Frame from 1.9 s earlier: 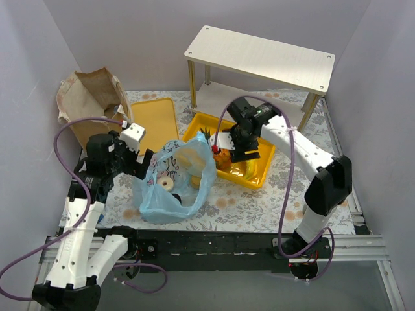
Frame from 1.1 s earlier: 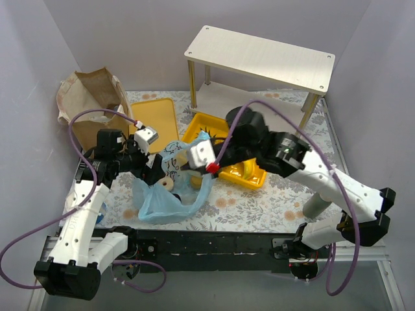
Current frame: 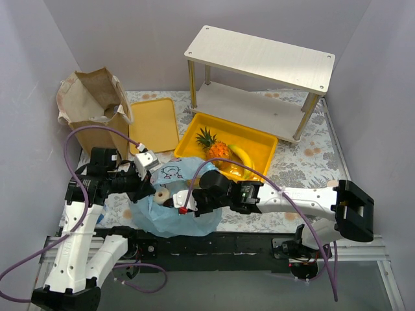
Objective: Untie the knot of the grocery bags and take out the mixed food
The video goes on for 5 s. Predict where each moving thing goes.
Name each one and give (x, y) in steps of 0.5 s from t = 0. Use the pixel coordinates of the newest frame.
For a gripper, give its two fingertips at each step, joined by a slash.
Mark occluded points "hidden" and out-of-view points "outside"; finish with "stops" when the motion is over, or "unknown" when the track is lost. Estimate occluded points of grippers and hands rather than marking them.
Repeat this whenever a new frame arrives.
light blue plastic bag: (176, 197) (178, 204) (175, 207) (174, 211) (172, 202) (172, 198) (173, 200) (176, 205) stops
dark purple round fruit: (169, 203) (172, 203) hidden hidden hidden hidden (191, 166) (208, 123) (223, 145) (237, 168) (239, 168)
robot's left gripper: (156, 190)/(156, 191) (142, 178)/(153, 192) (128, 174)/(144, 189) (99, 157)/(127, 167) (98, 159)/(127, 165) (99, 157)/(128, 163) (114, 153)/(140, 161) (121, 149)/(146, 158) (126, 144)/(149, 155) (126, 146)/(149, 157) (126, 148)/(149, 159)
robot's right gripper: (188, 205)/(188, 205) (187, 223)/(187, 223) (158, 218)/(158, 218) (159, 216)/(159, 202) (166, 214)/(168, 196) (173, 202)/(173, 187) (180, 190)/(176, 172) (209, 129)/(214, 110) (234, 161)/(240, 149) (233, 171)/(238, 160) (235, 170)/(241, 158)

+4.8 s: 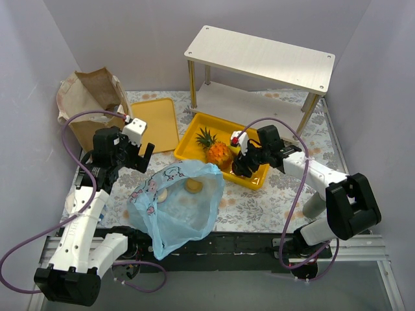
light blue plastic bag: (176, 205) (176, 205) (176, 205) (176, 205) (175, 205) (176, 202) (173, 196) (173, 190) (174, 199) stops
golden bread bun: (193, 185) (193, 185) (193, 185) hidden hidden hidden hidden hidden hidden hidden (187, 131)
robot's left gripper: (126, 146)/(149, 157) (128, 150)/(151, 161) (131, 151)/(153, 163) (133, 150)/(155, 162) (131, 148)/(153, 159) (129, 148)/(152, 159) (129, 152)/(152, 163) (130, 152)/(153, 163) (135, 144)/(156, 160) (144, 118)/(160, 152) (170, 105)/(176, 127)
robot's right gripper: (235, 172)/(241, 160) (236, 167)/(243, 153) (233, 144)/(243, 124) (180, 157)/(175, 123) (178, 222)/(174, 218) (192, 198)/(190, 194) (197, 193)/(194, 184) (191, 182)/(191, 182) (194, 195)/(194, 195) (197, 145)/(197, 145) (191, 135)/(191, 135)

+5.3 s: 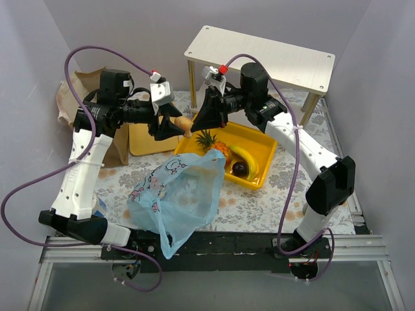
light blue plastic bag: (176, 197) (176, 197) (176, 197) (176, 197) (176, 197) (165, 193) (153, 189) (147, 178) (160, 177) (166, 181) (157, 193)
golden bread bun: (184, 126) (181, 126) (167, 132) (164, 134) stops
purple frosted donut: (160, 193) (160, 193) (160, 193) (160, 193) (160, 193) (151, 188) (142, 184) (131, 174) hidden hidden (159, 195)
robot's left gripper: (182, 116)/(185, 131) (180, 124)/(181, 125) (166, 129)/(168, 130) (159, 138)/(160, 138) (152, 119)/(169, 128) (150, 106)/(164, 131) (140, 175)/(145, 188) (118, 160)/(119, 163) (145, 160)/(147, 162) (145, 173)/(150, 181) (129, 183)/(140, 195)
robot's right gripper: (190, 128)/(190, 128) (211, 118)/(210, 103) (220, 127)/(222, 105) (222, 134)/(227, 114) (222, 134)/(228, 116) (223, 142)/(226, 121) (225, 150)/(227, 130) (225, 152)/(227, 133) (202, 171)/(199, 156) (184, 173)/(183, 170) (186, 211)/(185, 207)

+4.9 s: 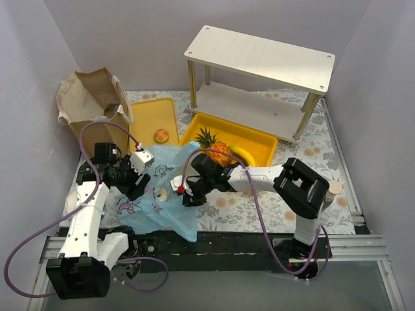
purple frosted donut: (160, 194) (156, 197) (157, 197) hidden hidden (184, 160) (188, 143) (196, 131) (200, 127) (199, 126) (180, 125)
robot's left gripper: (133, 181)/(144, 193) (128, 193)/(139, 204) (127, 199)/(139, 209) (128, 198)/(140, 208) (123, 191)/(136, 201) (125, 176)/(142, 190) (138, 117)/(152, 140) (189, 122)/(193, 143) (197, 128)/(198, 141) (198, 130)/(198, 132) (180, 127)/(181, 129)
robot's right gripper: (184, 207)/(183, 203) (166, 194)/(165, 188) (156, 203)/(156, 190) (150, 197)/(153, 191) (179, 182)/(179, 182) (182, 174)/(182, 174) (190, 129)/(190, 129) (198, 127)/(198, 127) (202, 125)/(202, 125) (204, 125)/(204, 121) (227, 102)/(230, 89)

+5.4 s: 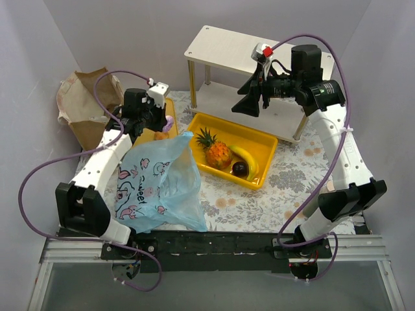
light blue plastic bag: (159, 185) (159, 185) (159, 185) (159, 185) (159, 185) (158, 186) (151, 193) (141, 194) (157, 197) (166, 202) (180, 207)
purple frosted donut: (166, 123) (176, 119) (172, 119) (169, 120) (165, 120) stops
robot's left gripper: (166, 122)/(167, 122) (175, 116)/(176, 116) (169, 115)/(170, 115) (160, 118)/(163, 117) (147, 115)/(162, 115) (161, 97)/(177, 103) (152, 153)/(163, 169) (115, 174)/(128, 191) (150, 177)/(154, 194) (169, 162)/(173, 182) (106, 95)/(131, 105)
robot's right gripper: (231, 108)/(237, 92) (238, 119)/(246, 102) (243, 130)/(251, 114) (242, 131)/(251, 116) (240, 131)/(248, 115) (236, 131)/(244, 117) (235, 133)/(241, 118) (232, 132)/(238, 118) (226, 129)/(231, 114) (194, 169)/(195, 156) (203, 184)/(204, 180)

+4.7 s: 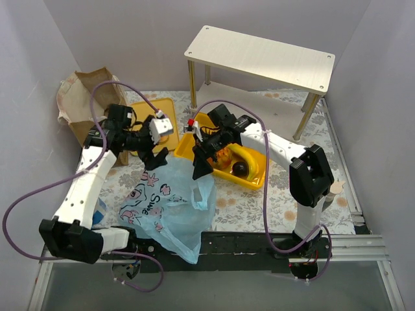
light blue plastic bag: (169, 204) (186, 208) (187, 211) (186, 211) (187, 211) (193, 215) (195, 217) (201, 221) (215, 229) (223, 232) (224, 232)
brown tote bag: (95, 117) (95, 117) (95, 117) (95, 117) (95, 117) (97, 121) (102, 131) (115, 149) (133, 170) (145, 173) (147, 171)
robot's left gripper: (159, 142)/(168, 164) (101, 99)/(125, 107) (39, 108)/(67, 118) (75, 123)/(93, 141) (80, 113)/(94, 136) (99, 131)/(101, 137) (114, 149)/(114, 150) (128, 156)/(129, 157) (153, 172)/(154, 173) (176, 168)/(178, 172) (175, 132)/(182, 143)
robot's right gripper: (193, 177)/(193, 165) (217, 186)/(217, 186) (259, 187)/(260, 187) (225, 161)/(226, 147) (210, 181)/(214, 170) (231, 193)/(234, 189) (253, 179)/(257, 175) (235, 171)/(241, 165) (229, 174)/(234, 167) (228, 165)/(232, 154) (239, 191)/(240, 176)

